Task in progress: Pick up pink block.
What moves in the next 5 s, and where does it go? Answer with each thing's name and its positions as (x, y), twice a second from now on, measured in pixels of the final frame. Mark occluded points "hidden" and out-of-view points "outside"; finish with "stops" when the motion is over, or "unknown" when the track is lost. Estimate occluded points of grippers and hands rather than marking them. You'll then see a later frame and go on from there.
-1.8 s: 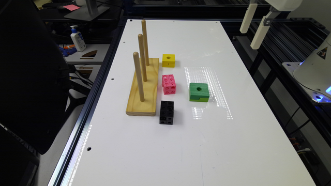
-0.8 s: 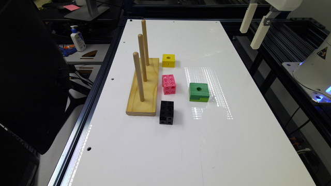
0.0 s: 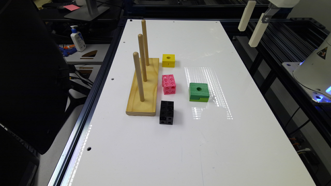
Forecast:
gripper: (247, 36) (245, 35) (237, 35) (226, 35) (218, 36) (208, 36) (202, 38) (196, 37) (184, 41) (184, 42) (184, 45)

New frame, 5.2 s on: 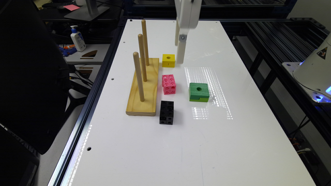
gripper: (182, 51) (181, 60) (180, 66) (178, 71) (173, 70) (170, 80) (170, 80) (170, 80) stops

